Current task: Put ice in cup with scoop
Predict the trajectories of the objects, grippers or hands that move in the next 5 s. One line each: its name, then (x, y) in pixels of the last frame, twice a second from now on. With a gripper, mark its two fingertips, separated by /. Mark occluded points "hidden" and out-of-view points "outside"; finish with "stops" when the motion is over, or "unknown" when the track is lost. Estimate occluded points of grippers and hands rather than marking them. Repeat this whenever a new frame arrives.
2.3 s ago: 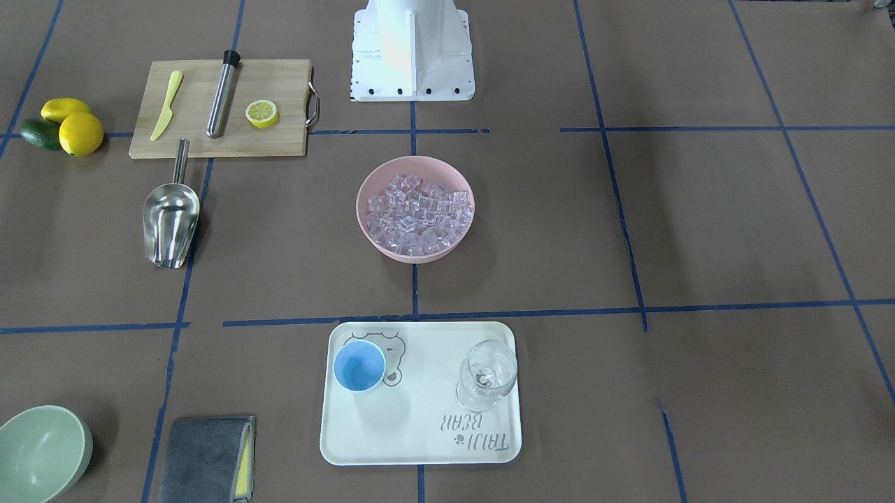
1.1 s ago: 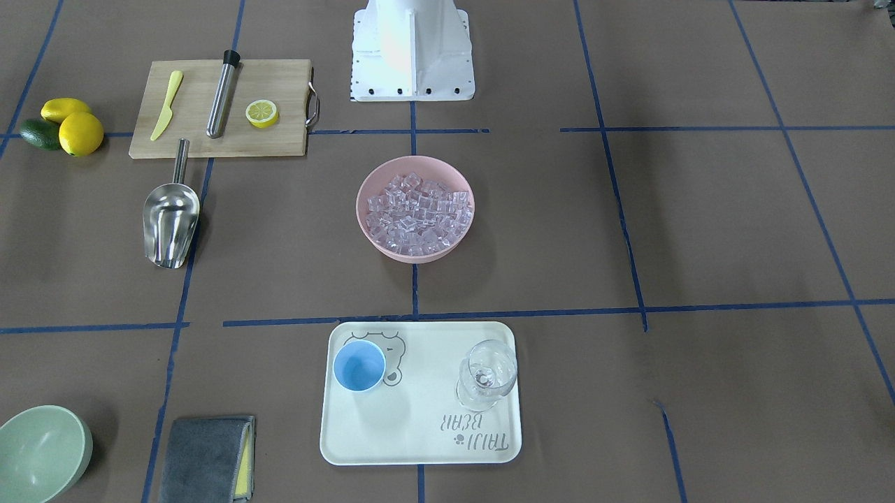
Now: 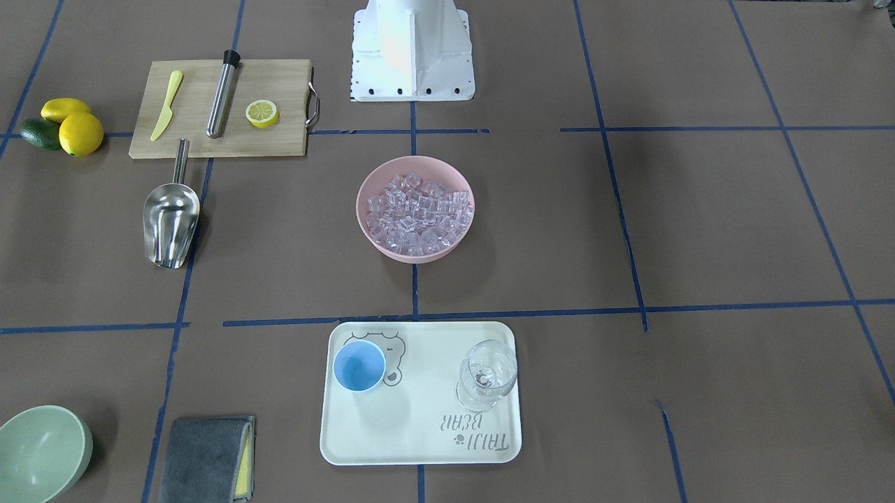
robot's left gripper: outside outside/(871, 178) (829, 228)/(780, 190) (678, 244)/(648, 200) (566, 245)/(548, 205) (503, 235)/(495, 196) (483, 236)/(476, 196) stops
robot's right gripper: outside outside outside outside outside outside (57, 174)/outside (141, 167)/(85, 176) (182, 156)/(132, 160) (201, 155)/(157, 158) (205, 156)/(165, 158)

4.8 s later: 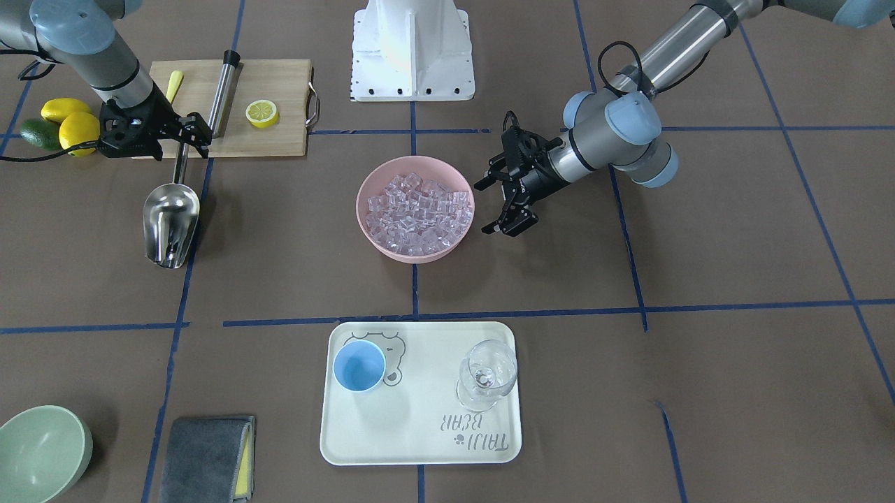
metal scoop: (172, 215) (176, 211) (180, 208) (184, 204) (218, 189) (253, 173) (291, 155) (338, 134) (354, 130) stops
robot's right gripper: (205, 156)/(162, 158) (202, 158)/(173, 159) (195, 157)/(184, 157) (200, 147)/(189, 148) (202, 142)/(191, 146) (218, 132)/(208, 139) (259, 113)/(249, 120) (294, 81)/(283, 87) (299, 70)/(290, 76) (314, 74)/(304, 80) (304, 66)/(295, 72)

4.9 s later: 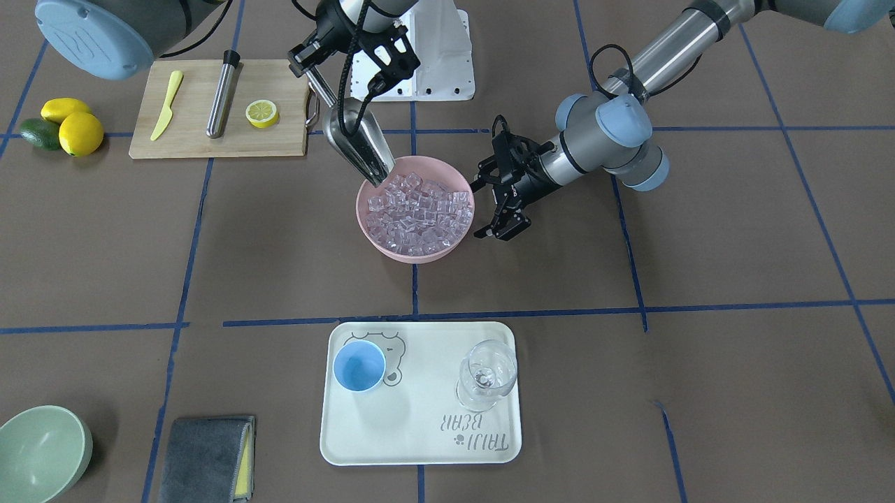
metal scoop: (355, 134) (368, 147) (384, 164) (400, 182) (405, 194) (399, 196) (401, 191) (402, 186) (396, 188) (387, 190) (375, 207)
clear ice cube: (461, 212) (461, 212) (469, 215) (477, 219) (476, 234) (469, 255) stops
cluster of clear ice cubes: (418, 211) (418, 211) (424, 212) (431, 213) (432, 212) (426, 207) (421, 199) (416, 191) (407, 193) (398, 197) (385, 216)
robot's right gripper: (304, 66)/(295, 72) (317, 79)/(309, 85) (336, 108)/(328, 114) (350, 134)/(343, 141) (348, 156)/(342, 163) (338, 169)/(332, 176) (341, 178)/(335, 185) (339, 166)/(333, 173) (336, 154)/(329, 161) (335, 144)/(326, 151) (333, 152)/(321, 157)

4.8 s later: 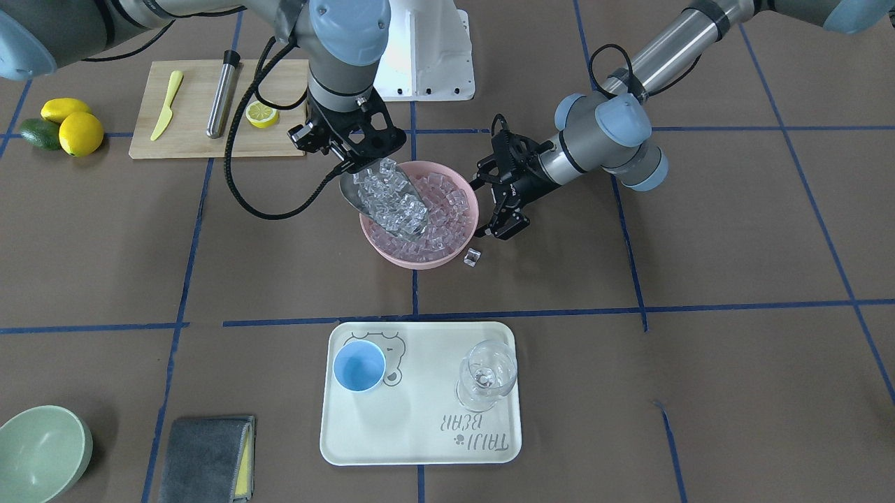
metal scoop: (382, 191) (363, 233) (345, 274) (325, 304) (301, 301) (305, 295) (310, 290) (302, 289) (295, 287) (288, 285) (286, 282)
cluster of clear ice cubes: (392, 200) (373, 243) (354, 286) (334, 318) (312, 317) (319, 314) (326, 312) (323, 314) (319, 316) (324, 324) (337, 339)
robot's right gripper: (335, 144)/(324, 150) (335, 177)/(323, 182) (317, 213)/(304, 217) (280, 223)/(267, 228) (249, 215)/(235, 220) (251, 210)/(238, 216) (254, 208)/(241, 214) (247, 204)/(233, 210) (238, 202)/(225, 208) (230, 199)/(216, 206) (223, 194)/(209, 201)

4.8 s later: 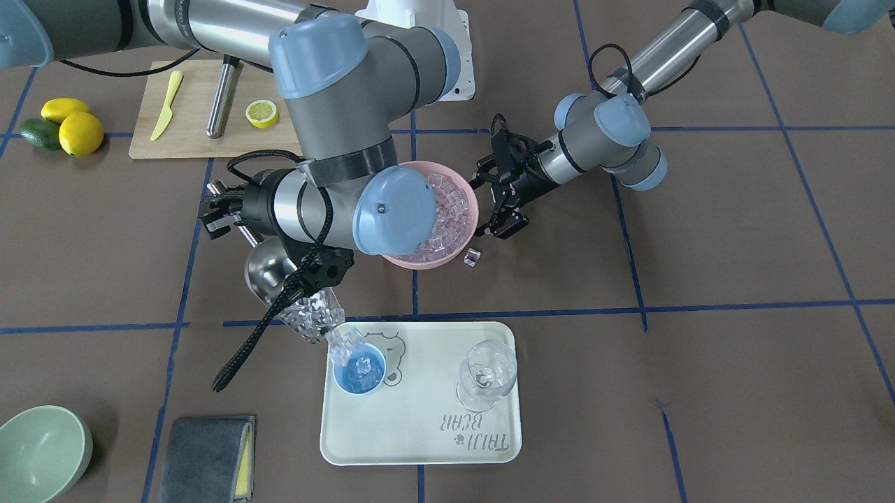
metal scoop: (285, 282) (286, 282) (288, 282) (289, 282) (283, 281) (232, 274) (182, 266) (135, 245) (126, 229) (143, 221) (156, 217)
cluster of clear ice cubes: (333, 334) (344, 348) (354, 362) (359, 369) stops
robot's right gripper: (225, 195)/(211, 202) (222, 194)/(208, 201) (224, 193)/(210, 200) (226, 193)/(212, 200) (228, 191)/(213, 198) (210, 190)/(194, 196) (172, 181)/(156, 185) (147, 165)/(132, 166) (138, 159)/(125, 159) (169, 160)/(157, 160) (182, 155)/(171, 155)

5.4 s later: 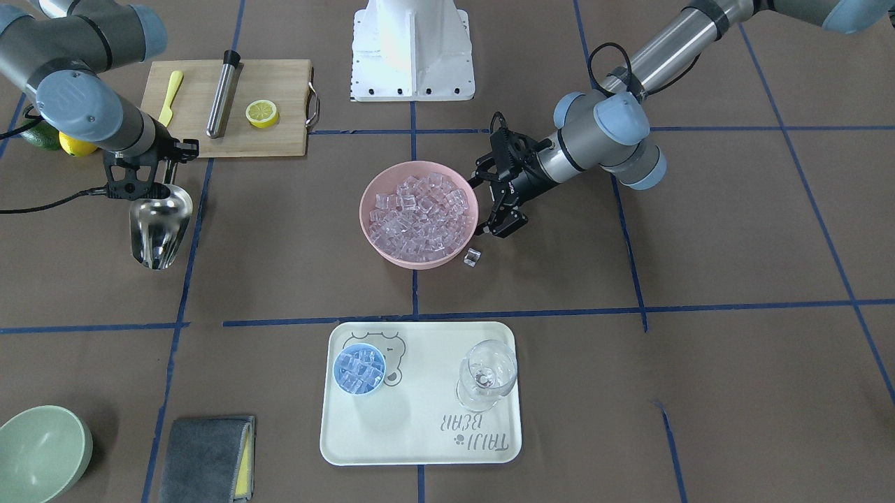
robot's left gripper: (471, 238)/(462, 198) (472, 238)/(462, 198) (471, 238)/(462, 198) (472, 238)/(463, 198) (474, 238)/(465, 198) (483, 240)/(473, 200) (510, 250)/(497, 210) (584, 280)/(561, 240) (678, 306)/(644, 264) (818, 319)/(765, 279) outside
robot's right gripper: (184, 158)/(172, 158) (187, 168)/(176, 168) (203, 167)/(164, 168) (205, 171)/(155, 173) (166, 184)/(109, 187) (41, 188)/outside outside outside stops

